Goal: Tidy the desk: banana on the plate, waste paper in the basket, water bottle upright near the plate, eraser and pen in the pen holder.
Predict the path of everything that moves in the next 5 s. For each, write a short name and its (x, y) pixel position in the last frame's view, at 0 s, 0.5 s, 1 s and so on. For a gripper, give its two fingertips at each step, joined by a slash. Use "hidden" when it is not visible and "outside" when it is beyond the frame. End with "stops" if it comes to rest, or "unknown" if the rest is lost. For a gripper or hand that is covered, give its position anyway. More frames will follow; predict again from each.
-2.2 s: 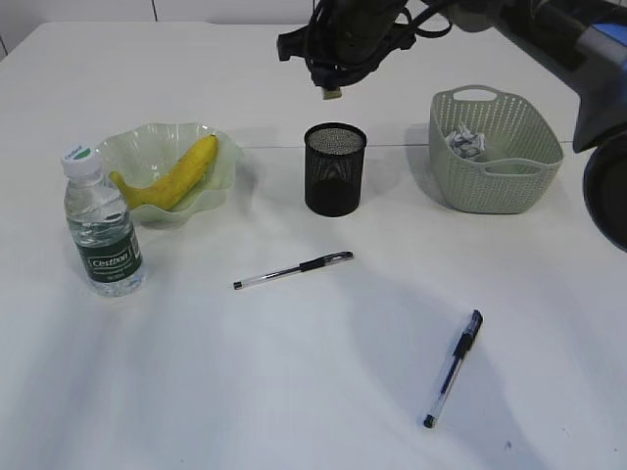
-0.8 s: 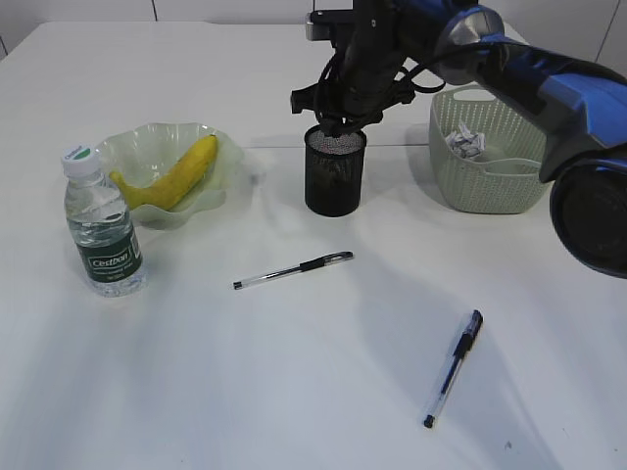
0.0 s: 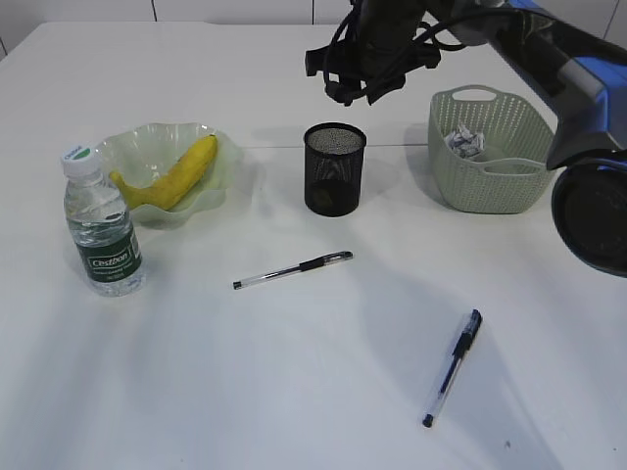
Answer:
robot's right gripper: (351, 99)/(372, 97) (350, 79)/(371, 78) (353, 38)/(375, 37) outside (450, 34)/(479, 31) (461, 197)/(490, 195) (490, 269)/(523, 271) (457, 241)/(486, 251) (457, 287)/(485, 296) (464, 297)/(492, 304) (459, 289)/(487, 297)

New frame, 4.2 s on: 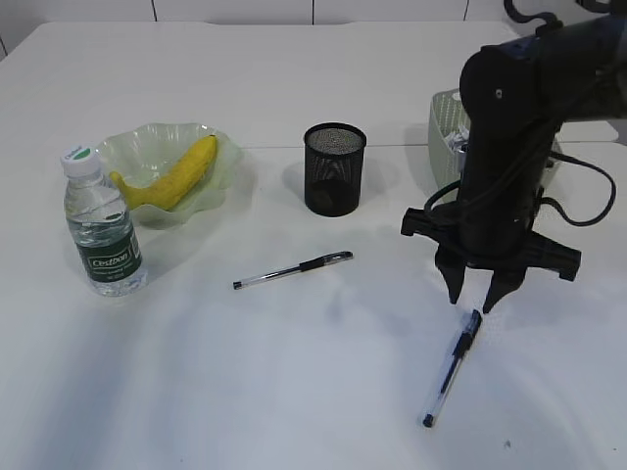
robot's right gripper: (458, 296)/(486, 305) (463, 293)/(491, 300) (458, 298)/(485, 304) (457, 305)/(484, 311) (455, 306)/(481, 311) (461, 318)/(488, 322) (453, 310)/(478, 314) (454, 313)/(480, 317) (478, 325)/(505, 328) (492, 329)/(520, 331) (480, 327)/(507, 329)

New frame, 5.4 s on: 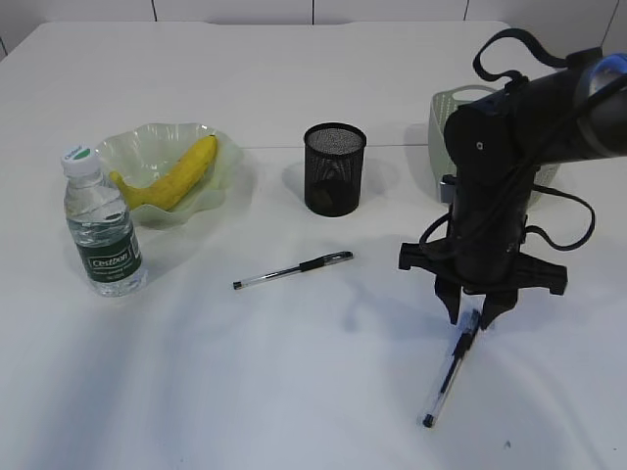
robot's right gripper: (458, 318)/(484, 322) (454, 313)/(479, 319) (457, 311)/(483, 316) (458, 311)/(485, 316) (463, 325)/(490, 330) (458, 321)/(484, 325) (458, 320)/(484, 325) (458, 320)/(483, 325) (456, 326)/(482, 331) (450, 322)/(476, 327) (446, 318)/(470, 323)

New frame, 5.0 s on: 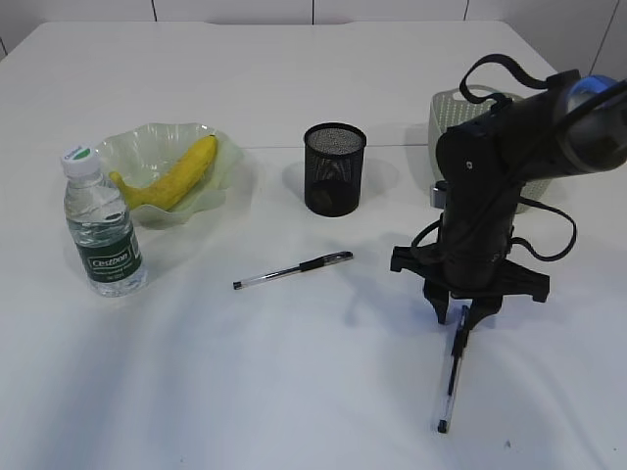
clear pen with black cap: (454, 369) (453, 369) (452, 368) (452, 368) (451, 368) (450, 367) (427, 296) (417, 212) (389, 165) (355, 122) (340, 93)
robot's right gripper: (446, 318)/(470, 323) (440, 315)/(464, 320) (437, 315)/(462, 319) (442, 316)/(466, 320) (444, 322)/(466, 325) (449, 323)/(458, 324) (426, 259)/(435, 260) (416, 169)/(424, 169) (381, 112)/(388, 111) (342, 63)/(349, 62) (325, 32)/(332, 30)

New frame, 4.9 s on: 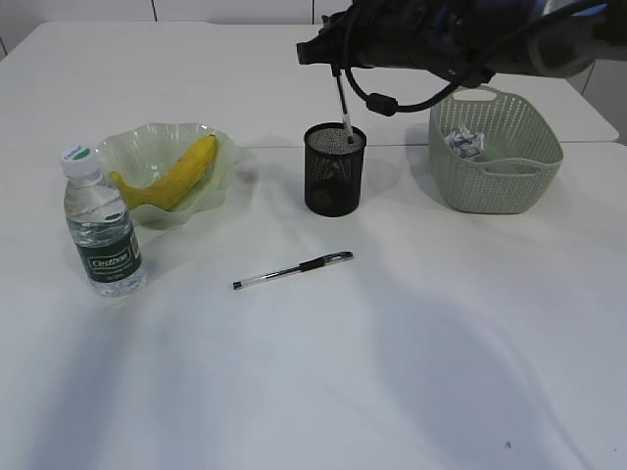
clear pen with black cap: (342, 96) (332, 82) (329, 98) (327, 119) (326, 123) (328, 134) (332, 153) stops
robot's right gripper: (329, 38)/(336, 36) (320, 19)/(326, 17) (323, 49)/(329, 47) (317, 74)/(323, 72) (316, 74)/(322, 72) (314, 74)/(324, 71) (310, 75)/(328, 70) (322, 26)/(342, 23) outside outside/(416, 10) (381, 47)/(404, 59)

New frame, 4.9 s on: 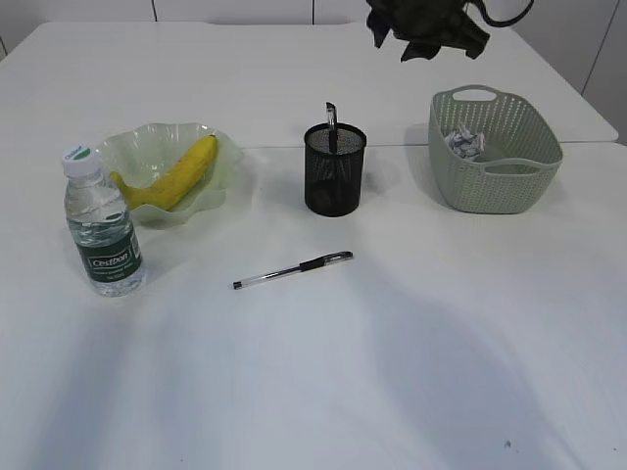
robot's right gripper: (384, 42)/(407, 53) (386, 100)/(410, 111) (377, 132)/(398, 147) (341, 188)/(358, 203) (324, 225)/(341, 240) (319, 241)/(335, 256) (321, 240)/(335, 255) (322, 231)/(334, 247) (322, 233)/(333, 250) stops

